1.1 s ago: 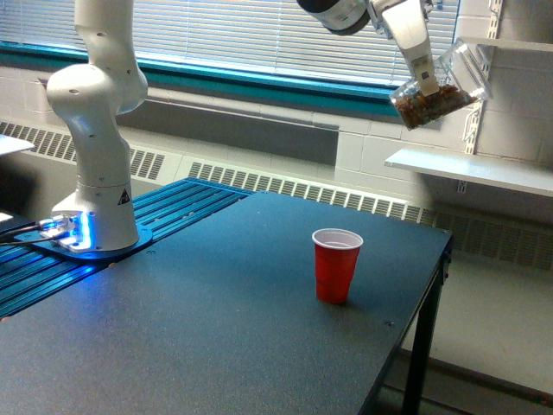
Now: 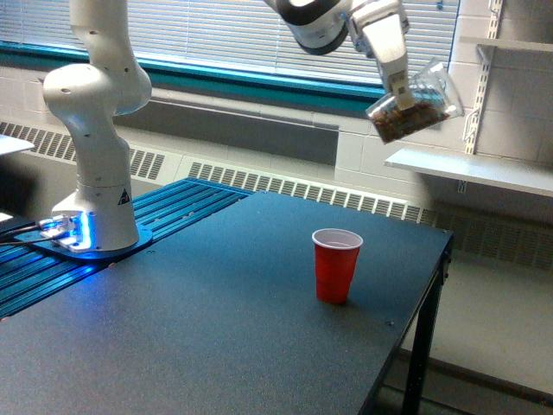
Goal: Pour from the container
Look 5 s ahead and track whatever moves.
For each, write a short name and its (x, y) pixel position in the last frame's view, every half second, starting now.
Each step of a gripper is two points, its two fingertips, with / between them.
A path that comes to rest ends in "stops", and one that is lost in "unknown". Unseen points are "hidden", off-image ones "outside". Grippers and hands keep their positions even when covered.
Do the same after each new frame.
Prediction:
clear glass container: (415, 103) (385, 119) (353, 144) (330, 167) (310, 183) (298, 191) (291, 196) (293, 196) (296, 194) (300, 190) (304, 185)
brown nuts: (405, 120) (373, 137) (344, 159) (320, 181) (301, 198) (290, 205) (283, 209) (286, 209) (290, 207) (299, 206) (310, 205)
gripper: (410, 115)/(410, 116) (378, 131)/(378, 132) (347, 155)/(347, 155) (324, 176)/(324, 176) (306, 192)/(306, 192) (289, 203)/(288, 203) (287, 203)/(286, 203) (287, 204)/(286, 204) (292, 200)/(291, 201) (295, 194)/(293, 195) (301, 187)/(299, 188)

